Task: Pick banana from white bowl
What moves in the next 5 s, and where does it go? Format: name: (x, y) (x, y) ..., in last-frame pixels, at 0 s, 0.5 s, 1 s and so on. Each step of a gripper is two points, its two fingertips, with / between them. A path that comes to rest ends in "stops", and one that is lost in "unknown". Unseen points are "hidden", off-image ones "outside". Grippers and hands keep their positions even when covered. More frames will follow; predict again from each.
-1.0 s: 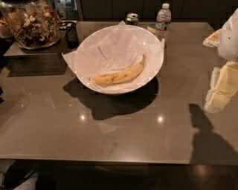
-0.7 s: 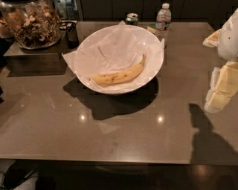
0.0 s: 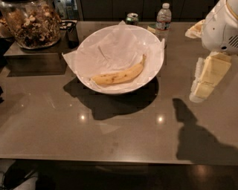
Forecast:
robot gripper: (195, 100)/(187, 34) (176, 86)/(163, 26) (168, 80)/(153, 23) (161, 76)/(147, 24) (148, 71)/(135, 27) (141, 68)/(133, 35) (137, 69)/(129, 37) (133, 73)/(124, 43) (129, 76)/(120, 49) (126, 80)/(118, 53) (123, 83)/(117, 57)

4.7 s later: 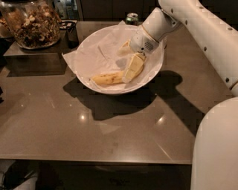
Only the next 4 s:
yellow banana: (121, 76) (121, 76) (121, 76) (120, 76) (121, 74) (123, 72) (126, 68) (130, 62) (134, 57)
robot gripper: (125, 81)/(118, 54) (122, 84)/(116, 59) (120, 83)/(116, 63) (118, 82)/(115, 68) (119, 80)/(116, 69) (121, 78)/(118, 67) (125, 74)/(121, 62) (130, 69)/(126, 56) (135, 64)/(130, 50)

